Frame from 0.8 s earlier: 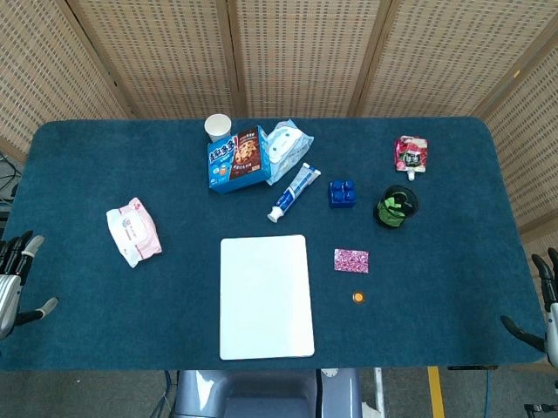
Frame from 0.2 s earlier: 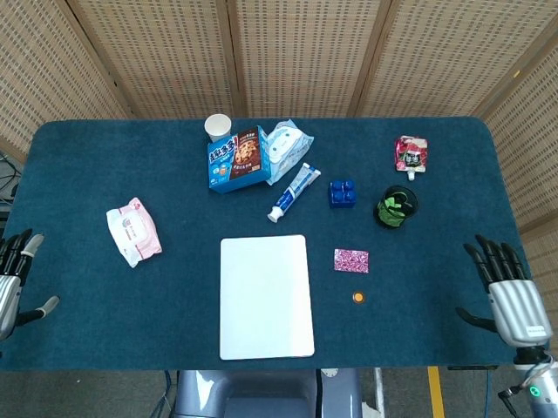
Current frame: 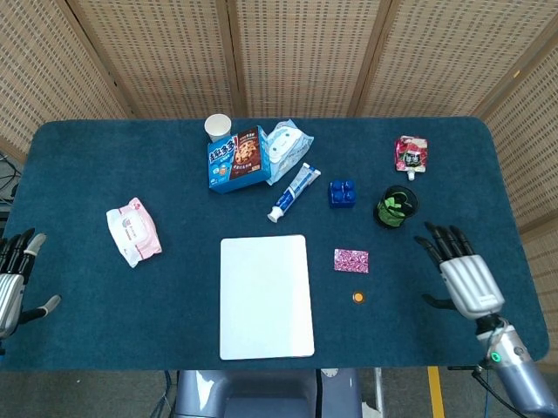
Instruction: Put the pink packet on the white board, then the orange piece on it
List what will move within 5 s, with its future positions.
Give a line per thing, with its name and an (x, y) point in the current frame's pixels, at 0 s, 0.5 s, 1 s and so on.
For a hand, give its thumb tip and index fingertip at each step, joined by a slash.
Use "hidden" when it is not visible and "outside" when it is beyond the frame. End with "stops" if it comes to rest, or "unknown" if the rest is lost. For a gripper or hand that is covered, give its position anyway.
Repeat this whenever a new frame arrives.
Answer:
pink patterned packet: (351, 260) (351, 260) (351, 260) (351, 260) (351, 261) (348, 263) (330, 266) (298, 275) (277, 280) stops
right robot hand: (424, 296)/(415, 237) (364, 277)/(346, 232) (357, 273)/(344, 235) (356, 270)/(347, 239) (359, 269)/(351, 242) (356, 269)/(346, 242) (339, 273)/(329, 244) (306, 281)/(294, 252) (293, 284)/(278, 250) (332, 284)/(316, 253) (356, 301)/(346, 274)

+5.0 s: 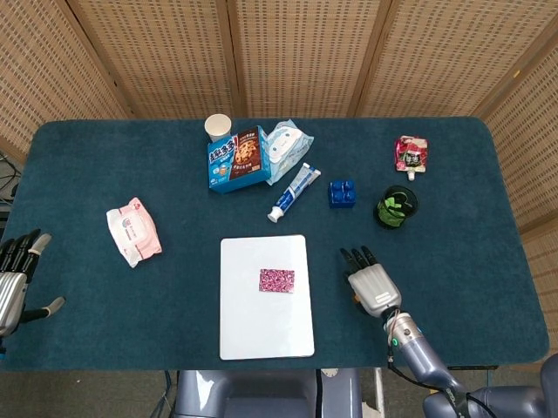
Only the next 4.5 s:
small round orange piece: (358, 297) (358, 297) (358, 297) (357, 297) (350, 293) hidden hidden hidden (274, 280) (274, 280)
right robot hand: (356, 301)/(346, 274) (359, 303)/(351, 281) (358, 302)/(352, 285) (357, 301)/(351, 288) (350, 299)/(344, 284) (316, 291)/(308, 275) (284, 286)/(276, 271) (274, 285)/(265, 269) (282, 284)/(266, 255) (391, 267)/(379, 209)

